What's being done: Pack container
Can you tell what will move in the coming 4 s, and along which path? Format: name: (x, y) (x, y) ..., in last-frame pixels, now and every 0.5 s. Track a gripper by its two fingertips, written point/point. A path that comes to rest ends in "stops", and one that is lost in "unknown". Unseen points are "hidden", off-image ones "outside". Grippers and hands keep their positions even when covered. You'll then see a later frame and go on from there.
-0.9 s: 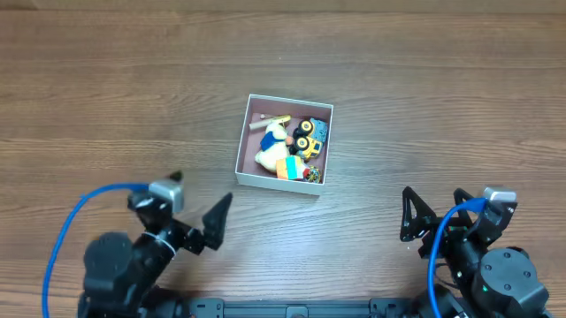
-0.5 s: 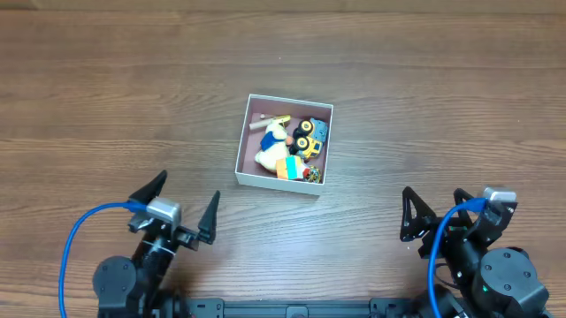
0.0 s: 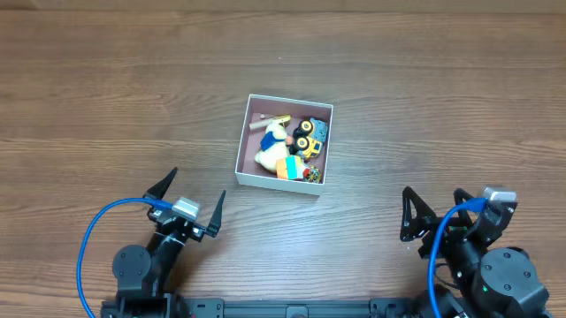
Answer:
right gripper: (408, 186)/(459, 188) (435, 181)/(485, 192) (462, 175)/(511, 196) (450, 168)/(501, 175) (427, 164)/(476, 162) (415, 165)/(460, 168) (408, 168)/(453, 172) stops

